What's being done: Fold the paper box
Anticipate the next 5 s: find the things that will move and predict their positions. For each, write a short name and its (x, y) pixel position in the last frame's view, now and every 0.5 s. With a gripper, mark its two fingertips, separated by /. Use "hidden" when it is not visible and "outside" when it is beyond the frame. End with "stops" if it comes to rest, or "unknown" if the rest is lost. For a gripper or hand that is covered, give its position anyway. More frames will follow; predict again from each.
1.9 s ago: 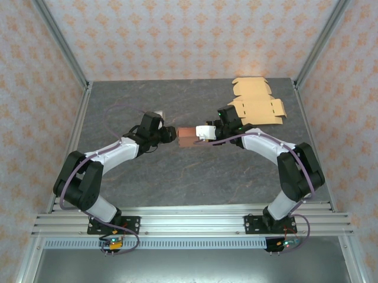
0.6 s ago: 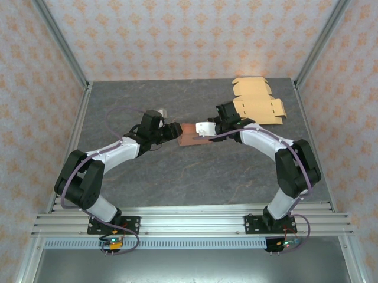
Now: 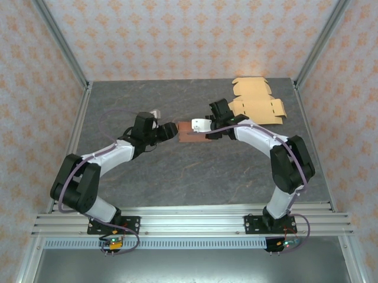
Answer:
robot's left gripper: (166, 133)/(176, 129) (173, 128)/(182, 129) (179, 126)/(182, 127) (180, 124)/(182, 125) (183, 127)/(184, 127) (171, 114)/(179, 116) (174, 114)/(180, 117) (180, 123)/(183, 125) (184, 128)/(184, 128) (184, 124)/(186, 126) (172, 119)/(177, 125)
robot's right gripper: (207, 133)/(207, 123) (208, 134)/(209, 125) (208, 134)/(210, 125) (208, 136)/(209, 127) (208, 141)/(208, 132) stops

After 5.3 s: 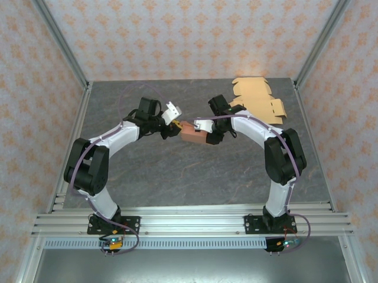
pink paper box: (196, 133) (198, 133) (199, 133) (199, 133) (199, 133) (200, 134) (202, 135) (203, 135) stops
robot's left gripper: (180, 125)/(182, 128) (183, 126)/(183, 126) (185, 125)/(185, 125) (184, 125)/(184, 125) (183, 127)/(183, 127) (183, 127)/(183, 127) (185, 126)/(185, 126) stops
robot's right gripper: (208, 141)/(210, 133) (210, 141)/(211, 133) (210, 141)/(211, 133) (210, 141)/(212, 133) (210, 141)/(212, 133) (206, 142)/(210, 132) (206, 129)/(216, 119) (221, 129)/(228, 128) (220, 138)/(226, 138) (219, 134)/(222, 134) (219, 130)/(223, 131)

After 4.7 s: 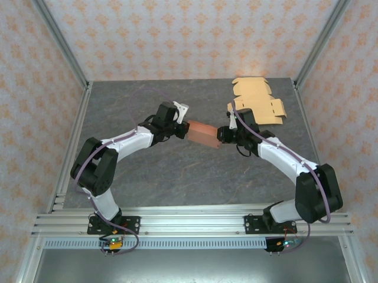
robot's right gripper: (219, 133)/(223, 133) (220, 129)/(222, 129) (219, 128)/(224, 128) (220, 124)/(223, 124) (219, 124)/(222, 124) (218, 125)/(221, 124) (217, 125)/(220, 125) (216, 126)/(219, 126) stops

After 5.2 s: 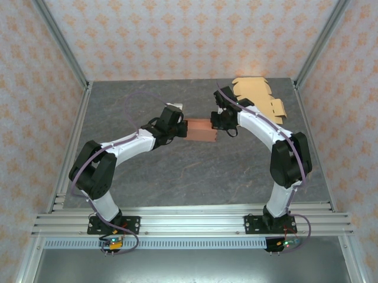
robot's left gripper: (184, 125)/(184, 125) (185, 127)/(185, 127) (186, 127)/(186, 127) (186, 127)/(186, 127) (186, 127)/(186, 127) (184, 127)/(189, 128) (170, 115)/(180, 114) (181, 118)/(187, 117) stops
robot's right gripper: (215, 126)/(218, 126) (213, 127)/(220, 127) (213, 126)/(225, 119) (208, 135)/(211, 121) (207, 134)/(207, 119) (202, 130)/(203, 122) (201, 127)/(202, 120) (202, 127)/(203, 119) (206, 131)/(208, 119) (209, 133)/(210, 123) (215, 132)/(217, 122)

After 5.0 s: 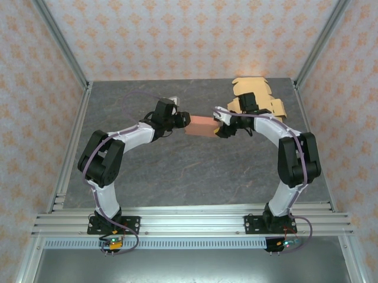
pink paper box: (202, 126) (202, 125) (201, 124) (201, 125) (201, 127) (199, 137) (191, 133) (167, 122) (150, 114) stops
robot's left gripper: (181, 119)/(188, 118) (182, 117)/(189, 116) (180, 117)/(188, 116) (181, 121)/(188, 120) (179, 123)/(186, 123) (173, 133)/(182, 133) (151, 116)/(161, 113) (123, 121)/(133, 116) (123, 128)/(133, 124) (132, 124)/(142, 120) (133, 124)/(142, 120)
robot's right gripper: (215, 132)/(217, 122) (214, 128)/(216, 116) (212, 133)/(213, 123) (211, 133)/(213, 123) (212, 118)/(218, 107) (232, 98)/(245, 99) (206, 135)/(214, 145) (170, 114)/(177, 119) (171, 111)/(181, 114) (262, 111)/(273, 128) (261, 115)/(262, 131)

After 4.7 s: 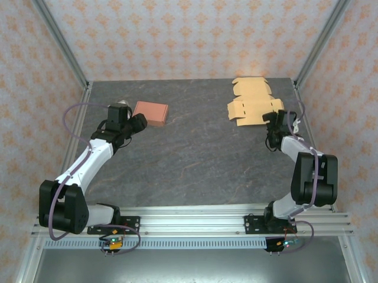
flat yellow cardboard box blank: (256, 103) (254, 100) (254, 96) (242, 107) (222, 130) (222, 130) (219, 133) (213, 142) (207, 149) stops
robot's left gripper: (133, 124)/(142, 120) (133, 125)/(142, 120) (133, 125)/(142, 120) (136, 120)/(145, 115) (143, 123)/(151, 117) (161, 130)/(169, 126) (159, 125)/(167, 122) (145, 110)/(155, 106) (148, 118)/(156, 114) (158, 125)/(167, 122) (158, 124)/(167, 121)
robot's right gripper: (267, 118)/(272, 137) (262, 113)/(262, 126) (261, 109)/(261, 109) (228, 98)/(228, 98) (212, 138)/(220, 130) (243, 134)/(254, 138) (248, 141)/(248, 141) (239, 125)/(239, 124) (198, 131)/(194, 122) (236, 108)/(244, 103) (232, 137)/(239, 135)

